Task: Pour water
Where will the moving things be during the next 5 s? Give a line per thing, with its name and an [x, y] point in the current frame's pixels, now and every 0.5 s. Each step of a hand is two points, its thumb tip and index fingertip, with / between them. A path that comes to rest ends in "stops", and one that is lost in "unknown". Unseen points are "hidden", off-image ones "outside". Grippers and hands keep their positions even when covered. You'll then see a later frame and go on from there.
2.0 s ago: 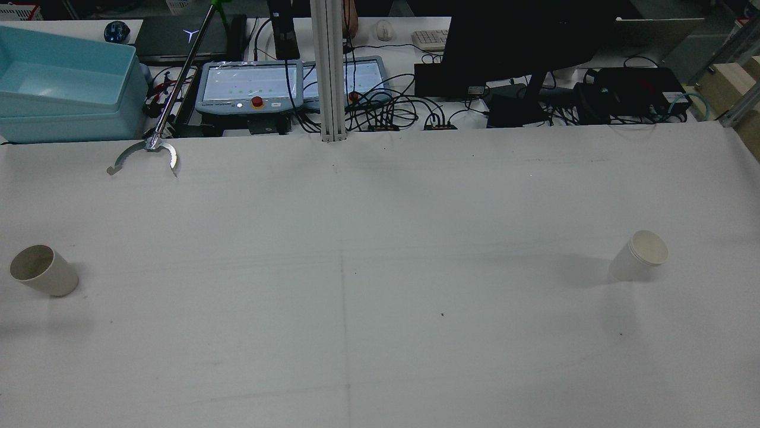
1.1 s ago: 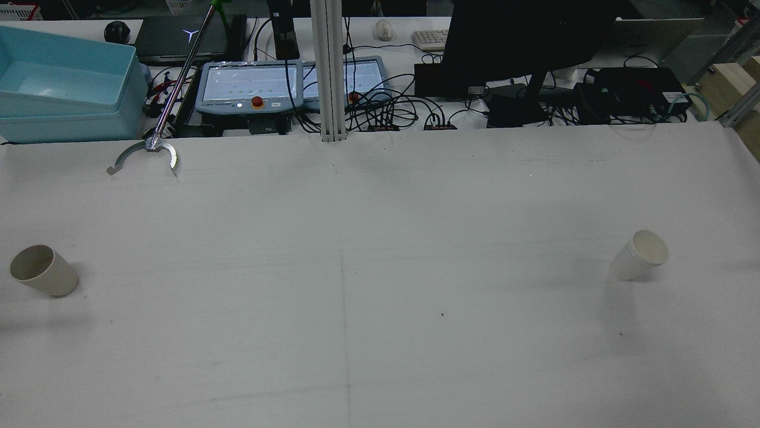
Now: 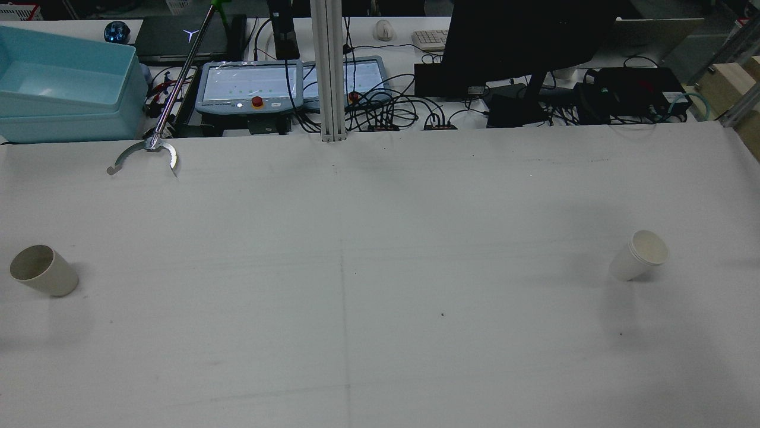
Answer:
left robot hand: outside outside outside outside outside outside outside outside [7, 302]/[0, 230] [24, 298]/[2, 222] [45, 295]/[20, 218]

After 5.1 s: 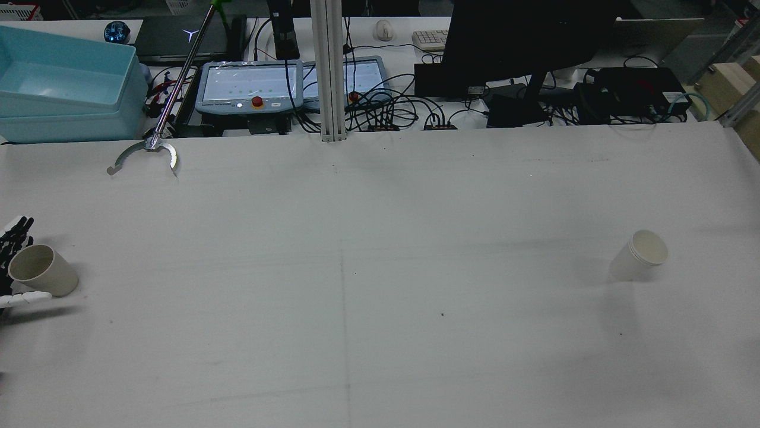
beige cup: [43, 271] [43, 271] [44, 269] [43, 269] [40, 269] [37, 269] [35, 269] [33, 263] [31, 252] [31, 238] [30, 227]
left robot hand: [51, 295]/[25, 218] [62, 291]/[35, 215] [69, 289]/[44, 215] [69, 283]/[46, 215] [65, 277]/[44, 215] [61, 274]/[44, 219] [57, 272]/[45, 231] [55, 265]/[41, 228] [55, 255]/[37, 205] [53, 241]/[34, 183] [50, 230]/[31, 172]

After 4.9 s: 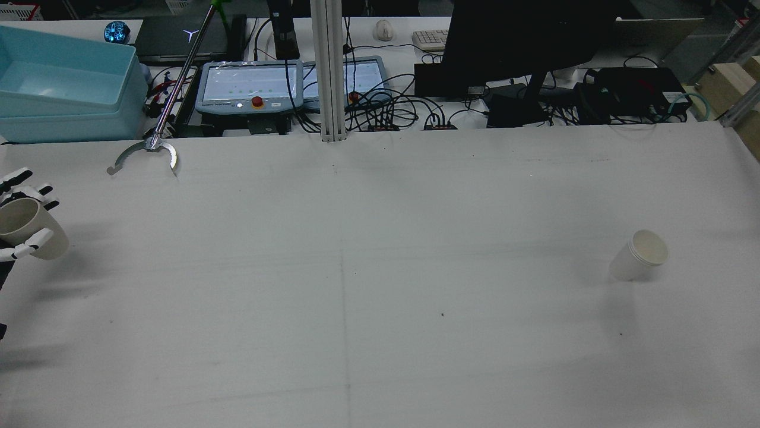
left robot hand: [51, 231]/[32, 172] [44, 227]/[25, 168] [48, 225]/[29, 167] [51, 222]/[32, 164] [52, 221]/[34, 163] [53, 220]/[35, 161] [51, 218]/[33, 160] [48, 217]/[30, 158] stops
right robot hand: outside outside outside outside outside [746, 205]/[743, 148] [719, 206]/[709, 146] [733, 235]/[725, 162] [718, 246]/[720, 167] [694, 245]/[696, 169] [692, 249]/[683, 177]

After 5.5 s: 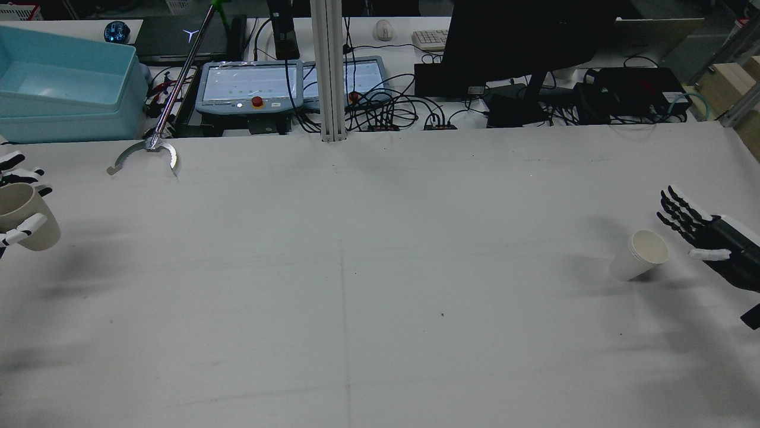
beige cup: [23, 216] [21, 215] [21, 214] [17, 215] [8, 214] [4, 215] [3, 217] [2, 218] [1, 220] [0, 223] [0, 227]
left robot hand: [45, 216]/[25, 157] [44, 215]/[23, 157] [42, 214]/[22, 156] [38, 215]/[17, 156] [28, 214]/[8, 155] [22, 214]/[3, 155] [18, 216]/[1, 157] [16, 216]/[0, 157] [13, 217]/[0, 158] [9, 219]/[0, 161] [6, 221]/[0, 163]
right robot hand: [690, 253]/[670, 185] [682, 264]/[663, 191] [669, 281]/[661, 193] [669, 275]/[659, 191] [667, 269]/[657, 188] [668, 270]/[655, 191] [672, 274]/[659, 197] [667, 273]/[656, 197] [655, 276]/[646, 199] [645, 277]/[637, 202] [638, 274]/[629, 208]

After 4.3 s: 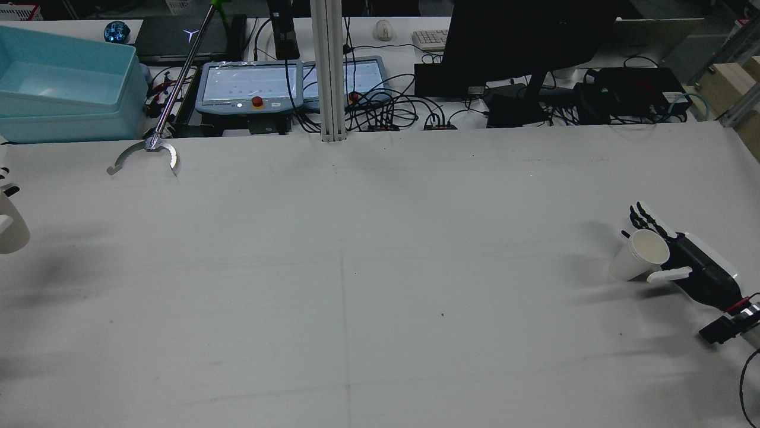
white paper cup: [640, 256] [640, 256] [641, 258] [644, 261] [647, 258] [660, 232] [703, 178] [723, 154] [720, 116] [715, 78] [693, 63]
right robot hand: [647, 278]/[638, 202] [641, 276]/[634, 202] [634, 271]/[620, 219] [631, 266]/[619, 229] [631, 258]/[624, 227] [642, 231]/[641, 202] [679, 178]/[681, 147] [696, 154]/[691, 112] [690, 121]/[693, 55] [680, 90]/[697, 9] [656, 81]/[683, 0]

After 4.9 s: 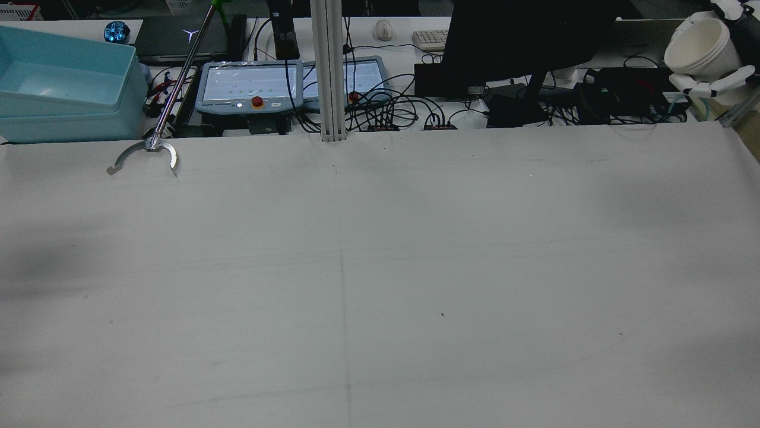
beige cup: hidden [9, 193] [69, 202] [169, 217] [268, 232] [340, 229] [376, 221] [386, 221] [384, 226] stops
white paper cup: [709, 59] [633, 79] [596, 92] [585, 101] [574, 109] [535, 118] [499, 138] [494, 148] [487, 148] [469, 149] [495, 163]
left robot hand: outside [30, 194]/[24, 133] [89, 205]/[85, 144] [188, 224]/[186, 163] [286, 243]/[288, 182] [359, 241]/[358, 181] [397, 234]/[394, 172] [406, 235]/[405, 175] [404, 240]/[402, 182] [402, 243]/[401, 187] [402, 244]/[401, 189]
right robot hand: [671, 77]/[701, 0] [596, 95]/[615, 0] [561, 107]/[574, 5] [551, 115]/[563, 14] [542, 123]/[551, 22] [505, 133]/[510, 32] [469, 153]/[470, 57] [462, 163]/[463, 73] [457, 158]/[462, 73] [439, 151]/[448, 71] [464, 168]/[469, 92]

